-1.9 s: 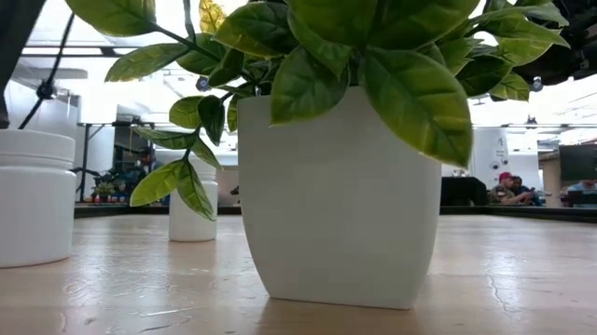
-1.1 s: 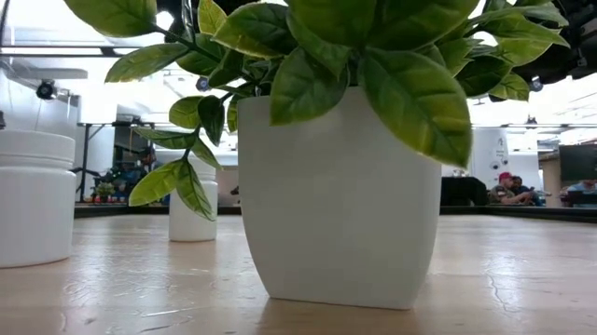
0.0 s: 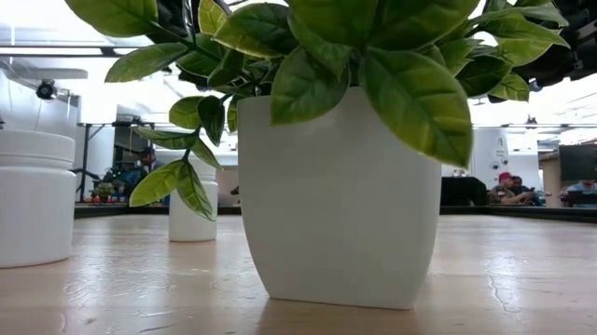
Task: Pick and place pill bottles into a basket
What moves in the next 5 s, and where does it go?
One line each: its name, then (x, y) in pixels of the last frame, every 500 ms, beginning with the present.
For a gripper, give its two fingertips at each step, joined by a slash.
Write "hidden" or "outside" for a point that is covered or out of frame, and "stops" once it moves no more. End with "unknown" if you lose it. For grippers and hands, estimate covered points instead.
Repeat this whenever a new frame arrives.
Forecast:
left gripper: (238, 126)/(294, 121) (238, 144)/(298, 140) (242, 156)/(302, 152) (243, 158)/(303, 154) (245, 163)/(305, 160) (249, 176)/(308, 172) (251, 191)/(311, 187) (255, 199)/(310, 196) (262, 202)/(302, 200) (265, 194)/(302, 191) (267, 183)/(304, 180)

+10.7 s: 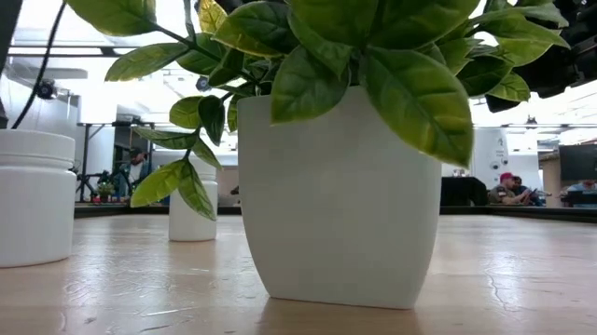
left gripper: outside outside (213, 79)/(266, 82) (183, 88)/(248, 96) (176, 81)/(240, 91) (193, 82)/(242, 91) (196, 96)/(240, 103) (184, 107)/(239, 113) (173, 118)/(238, 124) (165, 145)/(235, 152) (159, 184)/(232, 190)

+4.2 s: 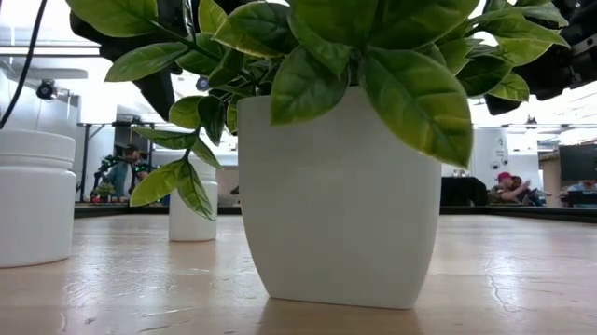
white pill bottle: (193, 195) (193, 195) (193, 195) (193, 195) (193, 195) (193, 195) (194, 195) (204, 181) (226, 146) hidden hidden
left gripper: (168, 122)/(237, 128) (162, 161)/(234, 167) (157, 199)/(230, 206) (151, 203)/(225, 209) (156, 207)/(223, 211) (170, 209)/(224, 211) (174, 209)/(222, 211) (187, 194)/(227, 195) (209, 154)/(247, 158) (244, 100)/(282, 106) outside
right gripper: (450, 87)/(455, 87) (451, 89)/(457, 89) (452, 90)/(458, 90) (452, 90)/(458, 90) (452, 90)/(458, 90) (452, 90)/(458, 90) (452, 90)/(458, 90) (452, 90)/(458, 90) (452, 90)/(458, 90) (455, 92)/(461, 92) (474, 101)/(479, 102)

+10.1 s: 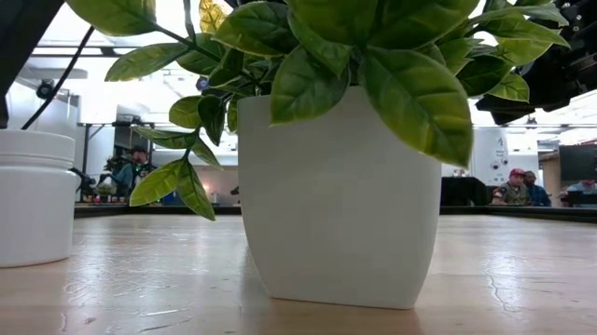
left gripper: outside outside outside (257, 84)/(285, 84) (222, 92)/(235, 93) (179, 102)/(173, 104) (166, 97)/(161, 99) (153, 92)/(148, 93) (143, 97)/(137, 99) (141, 101)/(135, 102) (141, 101)/(135, 102)
right gripper: (475, 105)/(479, 106) (475, 105)/(479, 106) (472, 103)/(477, 104) (465, 102)/(471, 103) (462, 104)/(467, 105) (459, 105)/(465, 106) (459, 106)/(465, 106) (459, 106)/(465, 107) (459, 106)/(465, 107) (459, 106)/(465, 107) (452, 61)/(458, 61)

